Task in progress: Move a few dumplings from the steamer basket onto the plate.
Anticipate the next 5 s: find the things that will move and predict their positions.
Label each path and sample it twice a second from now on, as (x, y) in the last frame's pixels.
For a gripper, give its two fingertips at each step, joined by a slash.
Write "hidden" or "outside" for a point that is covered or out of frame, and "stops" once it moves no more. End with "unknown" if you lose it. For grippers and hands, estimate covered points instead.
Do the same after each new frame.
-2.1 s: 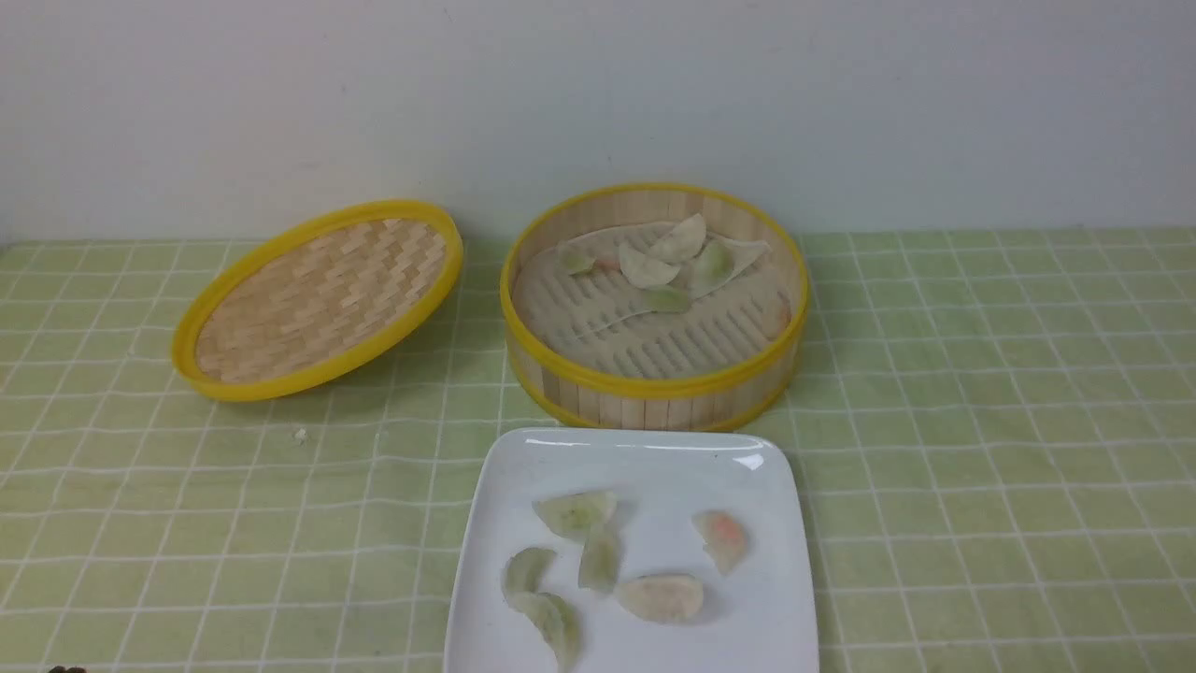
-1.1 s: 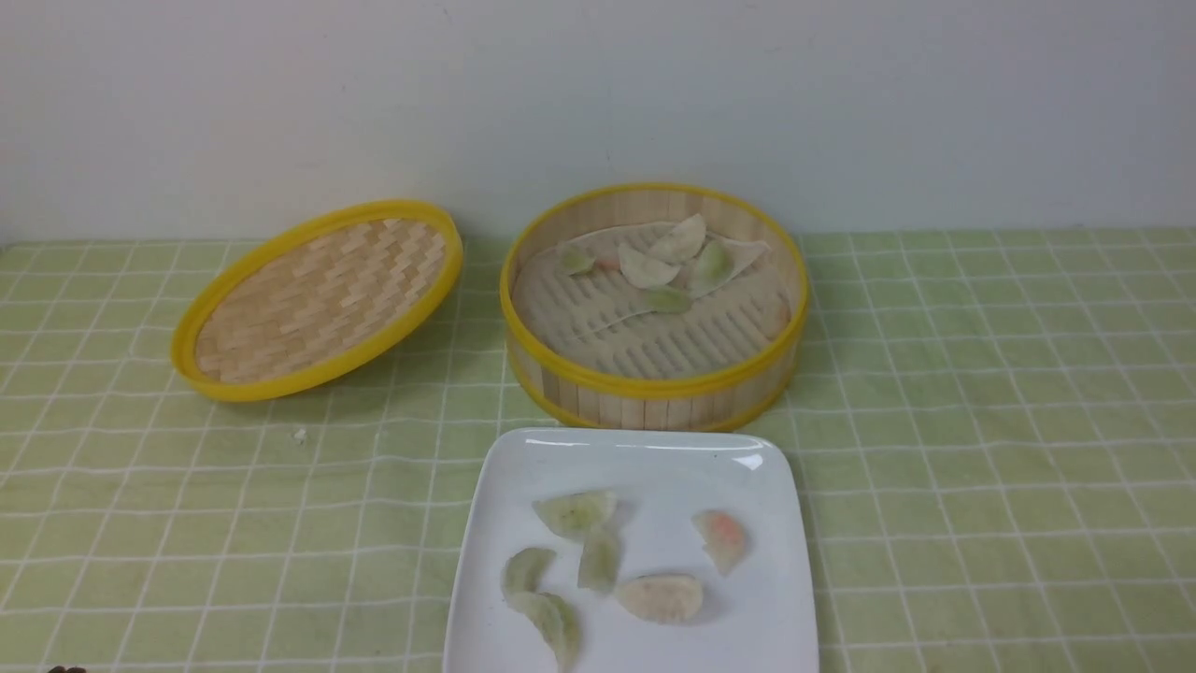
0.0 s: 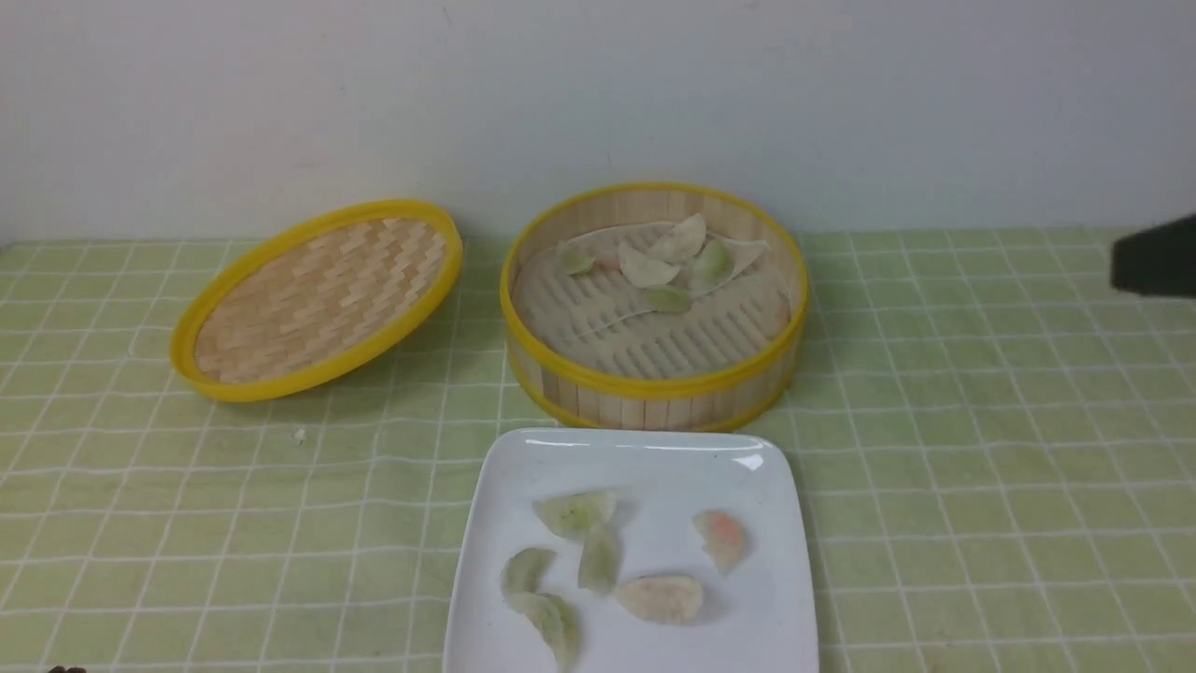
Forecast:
pink dumpling: (775, 316) (775, 316) (774, 317) (767, 319) (755, 322) (755, 322) hidden hidden (647, 495) (686, 498) (688, 501)
robot's right gripper: (1120, 262)/(1121, 262) (849, 229)/(850, 229) (732, 286)/(767, 271) (725, 331)/(786, 305) (662, 325)/(723, 304) (707, 314)/(770, 290) (729, 320)/(748, 313) (666, 298)/(689, 292) (629, 488)/(659, 472) (615, 276)/(687, 244) (631, 314)/(691, 286)

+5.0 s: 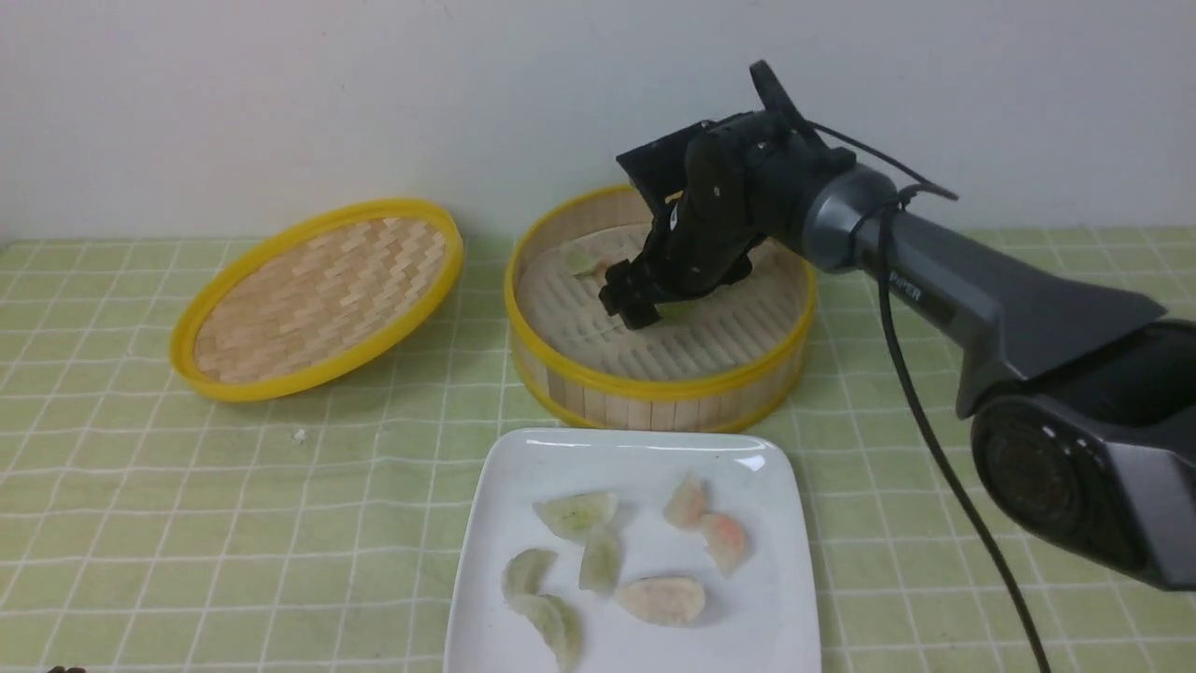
green dumpling: (663, 299) hidden (660, 336) (661, 396) (662, 471) (663, 546) stops
robot's right gripper: (631, 314)/(691, 286) (654, 312)/(684, 298) (637, 291)/(672, 280) (617, 519)/(653, 501) (600, 451)/(653, 430) (950, 126)/(950, 126) outside outside outside outside outside

